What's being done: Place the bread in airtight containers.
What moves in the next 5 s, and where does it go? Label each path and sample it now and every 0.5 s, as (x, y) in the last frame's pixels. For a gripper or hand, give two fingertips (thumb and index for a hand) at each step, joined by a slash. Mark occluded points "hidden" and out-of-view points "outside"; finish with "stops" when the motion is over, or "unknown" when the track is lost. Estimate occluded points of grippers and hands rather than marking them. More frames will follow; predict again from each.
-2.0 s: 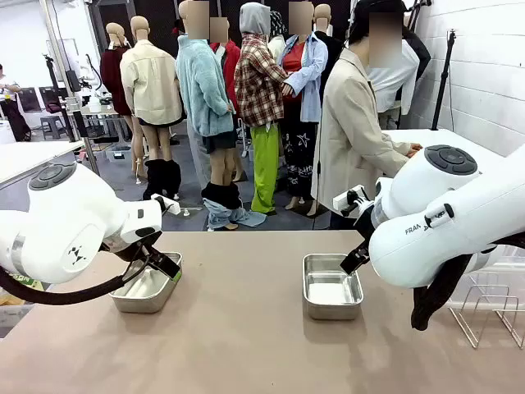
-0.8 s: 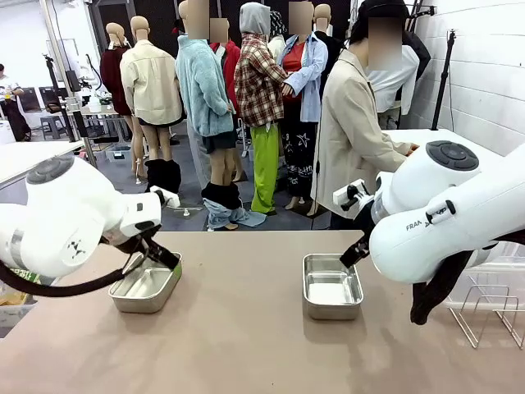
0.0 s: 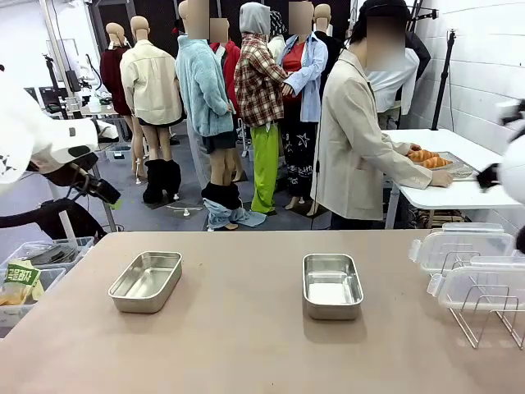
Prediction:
perforated metal tray: (441, 167) (441, 167) (441, 167) (431, 165) (415, 161) (398, 158) (387, 157) (355, 168) (316, 180) (285, 192) (279, 202)
croissant: (436, 163) (436, 163) (436, 163) (427, 160) (412, 155) (397, 153) (383, 152) (345, 165) (310, 176) (282, 187) (275, 196)
croissant: (422, 156) (422, 156) (422, 156) (417, 153) (409, 149) (402, 148) (397, 149) (369, 159) (342, 175) (321, 189) (317, 197)
metal tongs: (451, 172) (451, 172) (451, 172) (439, 169) (418, 164) (394, 161) (372, 159) (326, 169) (284, 176) (250, 183) (240, 193)
hand on the left: (449, 175)/(452, 181) (449, 175)/(453, 181) (449, 175)/(453, 181) (435, 172)/(438, 178) (413, 168)/(413, 174) (386, 164)/(386, 171) (363, 160)/(358, 166) (317, 172)/(308, 177) (275, 174)/(266, 180) (240, 177)/(230, 185) (227, 188)/(217, 195)
hand on the right: (415, 150)/(422, 149) (415, 150)/(422, 149) (415, 150)/(422, 149) (411, 148)/(418, 147) (405, 144)/(413, 144) (403, 141)/(411, 144) (404, 144)/(413, 146) (380, 154)/(391, 157) (357, 174)/(369, 179) (341, 193)/(353, 198) (337, 201)/(351, 206)
robot's left gripper: (120, 206)/(91, 193) (91, 209)/(60, 198) stops
robot's right gripper: outside/(481, 190) outside outside stops

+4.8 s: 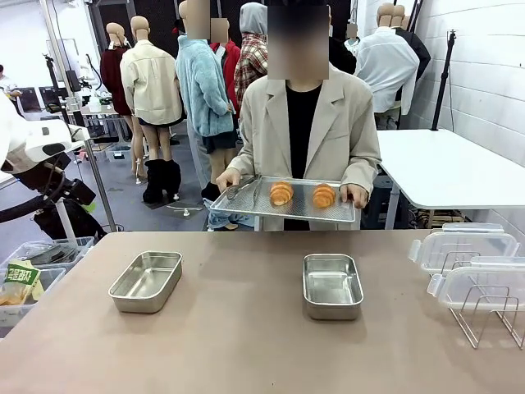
perforated metal tray: (285, 199) (270, 206) (263, 210) (264, 211) (278, 208) (284, 204) (284, 202) (286, 201) stops
croissant: (281, 193) (265, 201) (257, 205) (259, 206) (271, 203) (277, 199) (278, 197) (279, 196) stops
croissant: (323, 195) (308, 201) (301, 203) (303, 205) (315, 203) (321, 199) (321, 196) stops
metal tongs: (248, 189) (228, 198) (218, 203) (221, 203) (234, 199) (240, 195) (241, 193) (243, 192) stops
hand on the left: (235, 183)/(225, 190) (215, 196)/(204, 203) (205, 202)/(194, 209) (206, 202)/(196, 208) (219, 199)/(209, 205) (226, 195)/(215, 201) (227, 193)/(216, 199) (228, 192)/(218, 198) stops
hand on the right: (344, 199)/(357, 205) (328, 203)/(342, 207) (321, 204)/(335, 208) (323, 205)/(337, 209) (335, 204)/(349, 207) (342, 202)/(355, 203) (344, 198)/(354, 202) (346, 196)/(355, 201) outside outside outside
robot's left gripper: (92, 210)/(60, 200) (92, 210)/(60, 200) (92, 210)/(60, 200) (92, 210)/(60, 200) (103, 208)/(71, 198) (130, 215)/(101, 206) (137, 235)/(108, 230) (138, 233)/(108, 229) (150, 253)/(123, 249) (155, 266)/(129, 264) (146, 268)/(118, 265)
robot's right gripper: outside outside outside outside outside (502, 162)/(453, 163) (424, 233)/(381, 233) (423, 237)/(380, 239) (395, 258)/(357, 263) (371, 276)/(336, 280) (368, 284)/(333, 287)

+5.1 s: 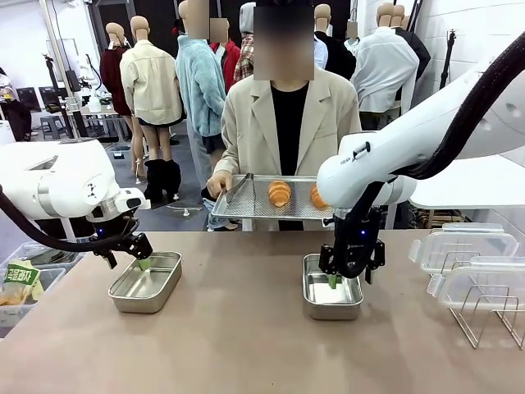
stainless steel container: (147, 282) (147, 282) (147, 282) (150, 283) (152, 283) (158, 281) (172, 278) (185, 275) (194, 266) stops
stainless steel container: (332, 286) (332, 286) (331, 286) (327, 286) (326, 286) (321, 283) (309, 275) (298, 268) (296, 269) (296, 269) (301, 269)
croissant: (280, 193) (280, 193) (281, 194) (278, 196) (276, 197) (276, 197) (275, 197) (275, 198) (276, 200) (276, 201) (259, 192)
metal tongs: (244, 189) (244, 189) (244, 190) (242, 193) (240, 194) (239, 194) (239, 194) (239, 195) (245, 181) (266, 182) (252, 177)
hand on the left: (228, 189)/(218, 195) (226, 191)/(218, 196) (227, 192)/(219, 197) (229, 191)/(218, 196) (241, 187)/(226, 192) (252, 184)/(233, 188) (252, 186)/(232, 189) (253, 188)/(232, 190) (255, 169)/(238, 177) (267, 169)/(253, 180) (253, 166)/(243, 177)
robot's left gripper: (146, 270)/(117, 267) (143, 278)/(116, 276) (140, 279)/(126, 278) (137, 279)/(134, 279) (139, 277)/(136, 277) (139, 277)/(136, 277) (140, 277)/(137, 277) (168, 271)/(166, 271) (178, 265)/(176, 265) stops
robot's right gripper: (367, 285)/(333, 289) (364, 290)/(332, 293) (355, 291)/(341, 293) (349, 292)/(347, 292) (349, 291)/(347, 291) (349, 291)/(347, 291) (348, 290)/(347, 290) (323, 280)/(322, 280) (322, 282)/(321, 282) (322, 282)/(320, 281) (327, 279)/(325, 279)

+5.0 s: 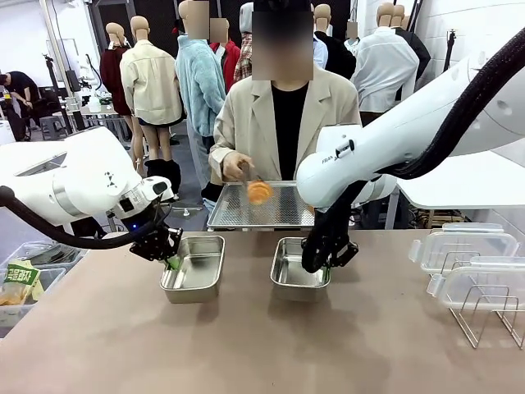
stainless steel container: (194, 270) (192, 268) (191, 269) (191, 270) (191, 271) (191, 271) (188, 274) (182, 279) (169, 292) stops
perforated metal tray: (282, 205) (286, 204) (283, 205) (277, 207) (270, 211) (267, 212) (274, 211) (287, 209) (294, 207) (289, 207) (285, 208)
croissant: (259, 192) (213, 224) (202, 244) (199, 263) (199, 270) (199, 270) (195, 273) (190, 279) (176, 291) (174, 293) (173, 295)
croissant: (318, 201) hidden hidden (312, 204) (306, 204) (303, 204) hidden hidden hidden hidden (320, 204)
metal tongs: (252, 177) (212, 203) (219, 201) (239, 194) (252, 197) (252, 199) (258, 198) (269, 198) (278, 195) (275, 195) (271, 195)
hand on the left: (253, 166)/(243, 177) (223, 190)/(207, 196) (228, 189)/(214, 196) (242, 182)/(230, 193) (248, 185)/(239, 195) (246, 188)/(238, 197) (253, 187)/(245, 196) (265, 184)/(258, 196) (276, 181)/(267, 194) (272, 182)/(263, 195) (268, 183)/(259, 196)
robot's left gripper: (178, 269)/(175, 269) (175, 264)/(173, 265) (175, 268)/(173, 268) (175, 268)/(173, 268) (175, 268)/(173, 268) (175, 268)/(173, 268) (175, 268)/(173, 268) (170, 273)/(168, 274) (153, 288)/(151, 288) (155, 284)/(144, 286) (142, 259)/(115, 260)

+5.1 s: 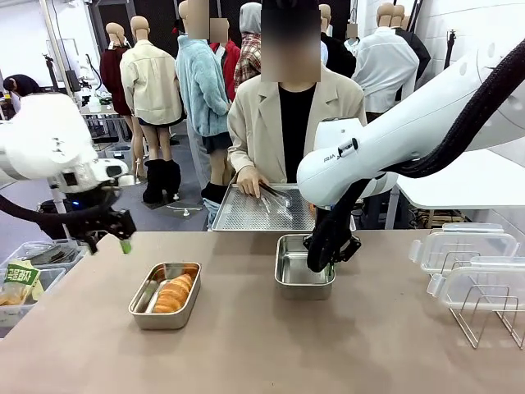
perforated metal tray: (284, 208) (283, 206) (281, 207) (280, 208) (278, 209) (283, 208) (291, 207) (291, 206) (284, 205) (273, 206) (267, 208)
croissant: (320, 204) (320, 202) (319, 203) (318, 203) (313, 201) (302, 218) (291, 239) (290, 256) (294, 268) stops
metal tongs: (271, 195) (276, 187) (292, 185) (298, 187) (295, 188) (285, 201) (274, 218) (268, 211) (266, 193) (269, 195) (268, 197)
hand on the left: (267, 183)/(258, 196) (272, 177)/(265, 191) (286, 174)/(281, 189) (290, 175)/(286, 189) (286, 176)/(282, 188) (279, 189)/(272, 200) (271, 204)/(261, 216) (265, 197)/(254, 210) (260, 181)/(251, 196) (258, 186)/(252, 198) (256, 189)/(251, 201)
robot's left gripper: (130, 254)/(100, 255) (91, 250)/(55, 252) stops

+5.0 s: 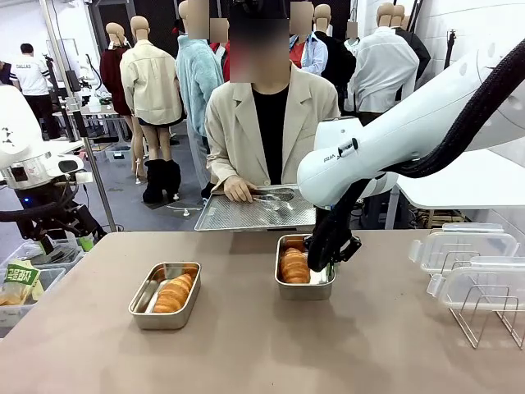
stainless steel container: (304, 267) (304, 267) (306, 269) (315, 278) (322, 285) stops
perforated metal tray: (267, 208) (265, 209) (275, 205) (289, 206) (300, 205) (286, 200) (274, 194) (286, 187) (332, 171) (372, 157) (405, 160)
croissant: (294, 268) (294, 268) (296, 270) (304, 278) (310, 285) stops
metal tongs: (268, 197) (268, 198) (278, 195) (289, 198) (299, 198) (288, 194) (275, 190) (279, 180) (321, 166) (353, 154) hidden
hand on the left: (256, 189)/(251, 201) (256, 189)/(251, 202) (268, 185)/(259, 197) (258, 191)/(249, 199) (250, 195)/(240, 199) (237, 191)/(229, 195) (225, 190)/(217, 192) (235, 188)/(227, 192) (293, 178)/(287, 184) (351, 169)/(346, 175) (399, 170)/(396, 175)
hand on the right: outside outside outside outside outside outside (331, 186)/(337, 196) (332, 175)/(339, 181) (349, 157)/(358, 162) outside outside
robot's right gripper: (330, 275)/(328, 275) (330, 275)/(328, 275) (332, 278)/(330, 278) (344, 288)/(343, 288) (351, 285)/(338, 285) (374, 259)/(341, 258) (416, 234)/(375, 236) stops

